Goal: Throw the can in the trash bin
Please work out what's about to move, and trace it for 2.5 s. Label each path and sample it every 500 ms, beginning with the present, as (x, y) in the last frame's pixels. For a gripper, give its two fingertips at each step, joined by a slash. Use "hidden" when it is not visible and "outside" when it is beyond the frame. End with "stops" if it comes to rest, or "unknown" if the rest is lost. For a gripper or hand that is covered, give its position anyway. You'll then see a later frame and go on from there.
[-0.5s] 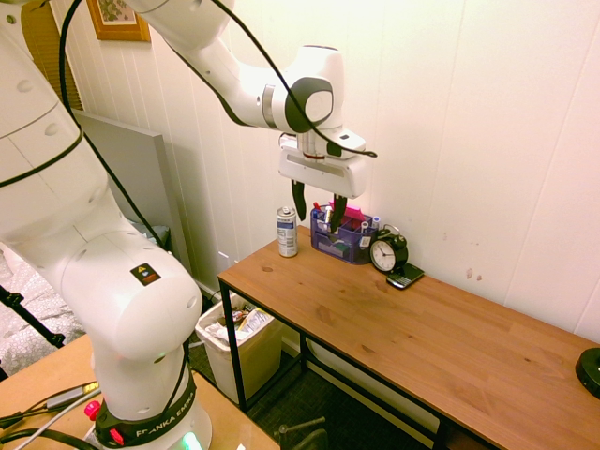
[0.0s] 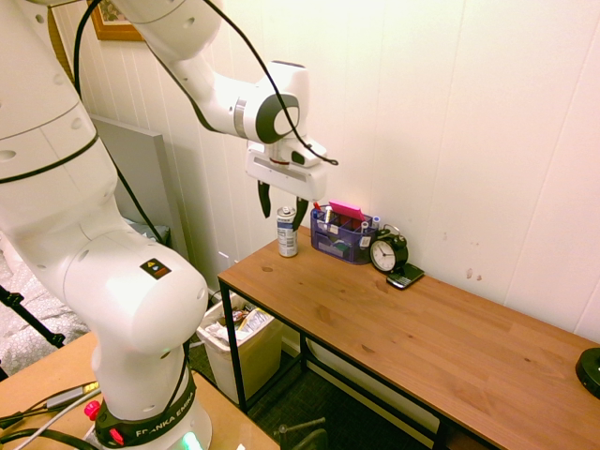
gripper: (295, 227)/(269, 214) (279, 215)/(258, 204) (286, 212)/(269, 204) (292, 226)/(276, 217) (293, 224)/(280, 217) (269, 212)/(259, 206)

